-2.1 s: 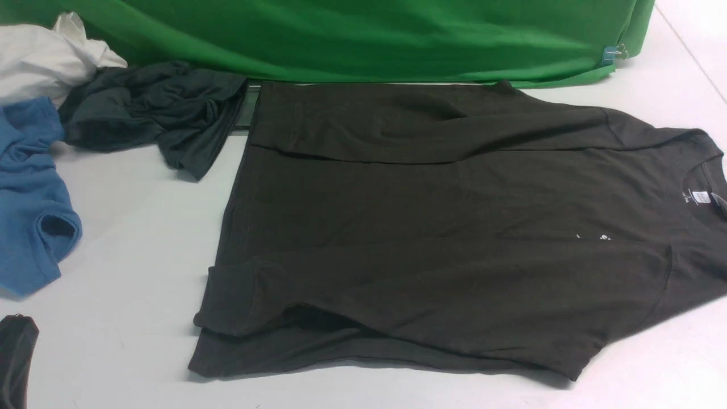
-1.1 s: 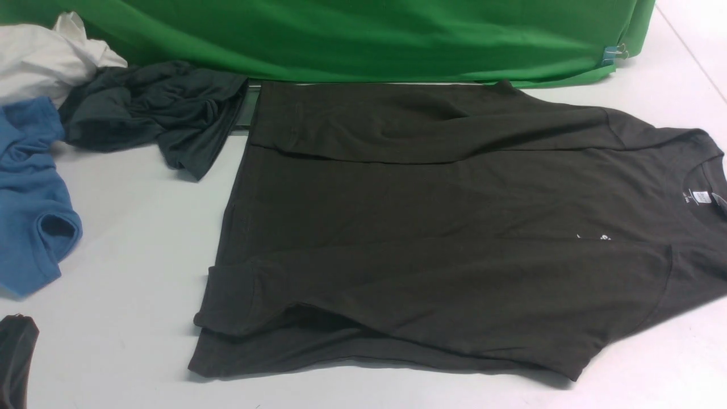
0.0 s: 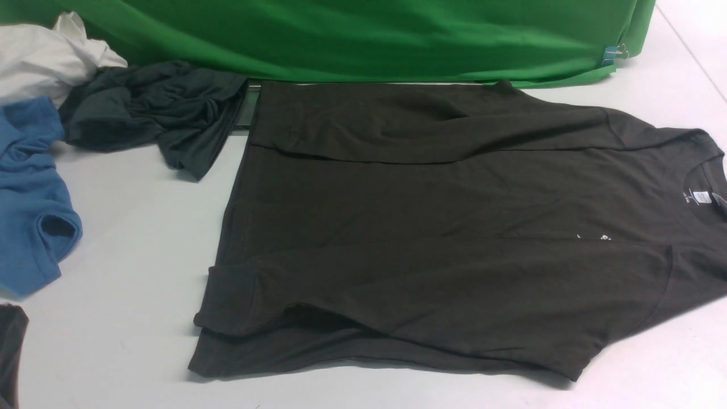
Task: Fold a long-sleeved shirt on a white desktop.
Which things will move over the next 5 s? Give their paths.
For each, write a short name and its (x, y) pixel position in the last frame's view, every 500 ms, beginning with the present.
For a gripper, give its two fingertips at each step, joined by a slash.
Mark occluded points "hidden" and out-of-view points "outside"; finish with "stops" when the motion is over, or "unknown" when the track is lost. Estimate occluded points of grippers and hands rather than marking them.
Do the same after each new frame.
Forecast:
robot's left gripper: (7, 318)/(10, 319) outside outside outside outside (137, 156)/(140, 155) (186, 272)/(200, 270) (202, 253)/(227, 252) (207, 267)/(231, 265) stops
robot's right gripper: outside outside outside outside outside (650, 216)/(674, 213) (651, 196)/(674, 192) (651, 195)/(675, 191) (653, 185)/(677, 181) stops

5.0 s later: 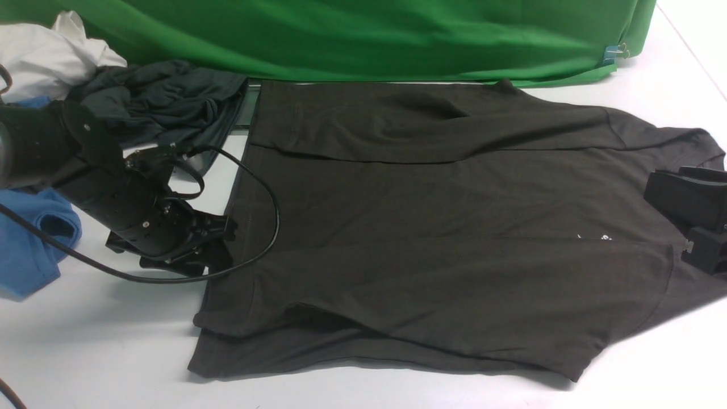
robot's left gripper: (203, 269)/(228, 268) (208, 275)/(232, 273) (216, 277)/(223, 277) (211, 232)/(218, 231) (207, 152)/(214, 152) (220, 151)/(227, 151) (203, 158)/(232, 154) (242, 127)/(277, 109) (269, 153)/(299, 131) (291, 144)/(315, 118) (292, 134)/(303, 125)
robot's right gripper: (653, 185)/(677, 181) (652, 188)/(676, 184) (651, 192)/(675, 188) (651, 192)/(675, 188) (650, 196)/(674, 192) (649, 201)/(673, 197) (647, 214)/(671, 210) (624, 181)/(648, 178) (624, 172)/(648, 168) stops

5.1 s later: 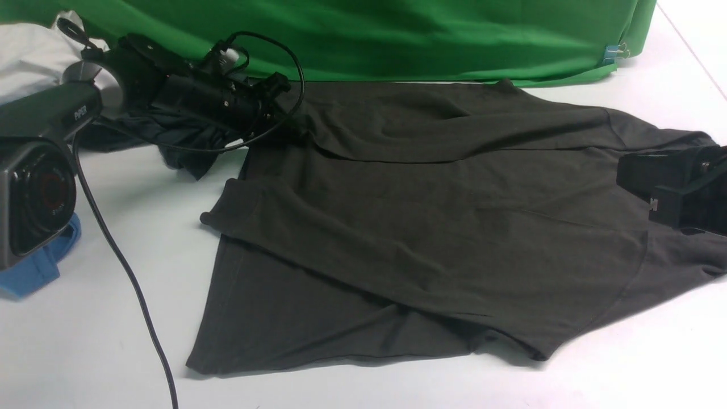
robot's left gripper: (290, 136)/(297, 130) (284, 138)/(288, 135) (278, 145)/(295, 130) (278, 141)/(301, 118) (234, 70)/(265, 59) (244, 123)/(274, 113) (259, 127)/(287, 117) (261, 129)/(282, 123) (270, 128)/(272, 128) (257, 117)/(258, 116) (241, 91)/(243, 91)

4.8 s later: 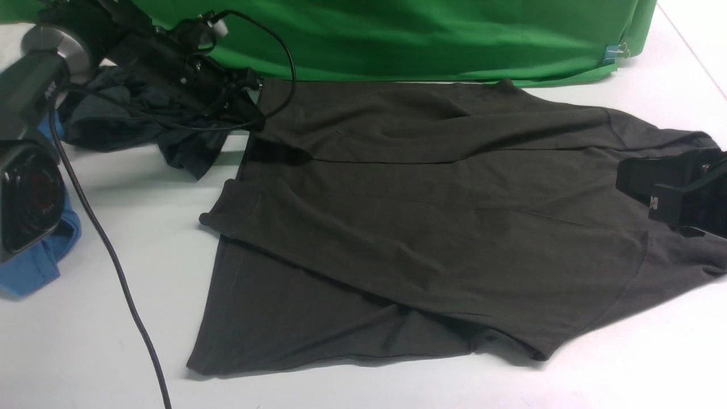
robot's left gripper: (258, 123)/(260, 122) (209, 47)/(211, 47) (206, 115)/(208, 115) (196, 95)/(198, 95) (217, 159)/(219, 159) (188, 202)/(206, 203) (178, 287)/(229, 280) (188, 378)/(242, 366) (220, 349)/(224, 349) (209, 316)/(212, 315) (207, 315)/(210, 314)
robot's right gripper: (624, 175)/(648, 173) (623, 181)/(647, 180) (623, 192)/(647, 189) (618, 199)/(645, 195) (605, 161)/(637, 155) (604, 178)/(636, 172) (609, 191)/(641, 185) (609, 186)/(641, 179) (620, 231)/(649, 215) (560, 392)/(575, 329) (541, 376)/(548, 334)

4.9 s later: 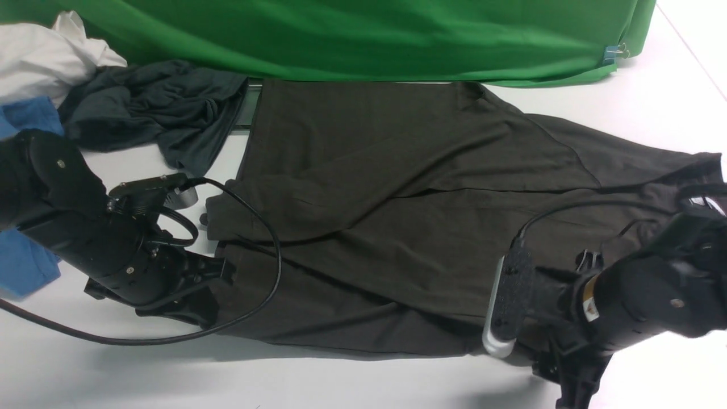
dark gray long-sleeved shirt: (442, 222) (442, 222) (451, 227) (450, 257) (454, 257) (453, 220) (458, 204) stops
robot's left gripper: (207, 315)/(210, 314) (207, 315)/(210, 315) (192, 307)/(196, 306) (160, 374)/(164, 374) (157, 374)/(161, 374) (178, 160)/(182, 160) (228, 122)/(234, 123) (174, 64)/(225, 74) (241, 134)/(267, 130) (277, 153)/(278, 152) (250, 85)/(264, 82)
robot's right gripper: (541, 369)/(548, 326) (527, 361)/(533, 330) (575, 373)/(576, 369) (606, 376)/(607, 372) (634, 393)/(635, 389) (569, 154)/(571, 151) (518, 140)/(522, 136) (564, 67)/(610, 34) (541, 102)/(545, 100) (531, 125)/(534, 124) (529, 133)/(534, 131)

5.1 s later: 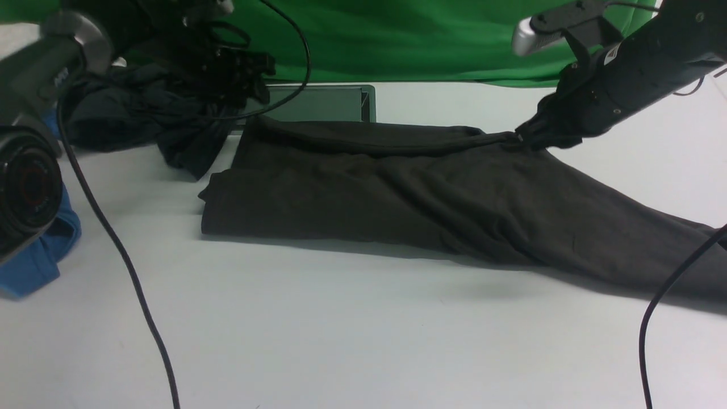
dark gray long-sleeved shirt: (460, 202) (460, 202) (460, 202) (434, 214) (431, 209) (443, 194) (477, 197) (526, 213) (556, 223) stops
robot's left gripper: (244, 103)/(266, 100) (196, 157)/(241, 154) (215, 211)/(253, 204) (225, 230)/(235, 227) (148, 260)/(158, 255) (206, 59)/(215, 55) (609, 141)/(621, 142) (619, 161)/(669, 173) (381, 47)/(434, 59) (396, 207)/(402, 208) (423, 234)/(469, 233)
robot's right gripper: (530, 143)/(537, 140) (528, 162)/(544, 155) (527, 159)/(544, 152) (546, 82)/(566, 75) outside outside outside outside outside (541, 191)/(572, 166) (535, 201)/(567, 176)

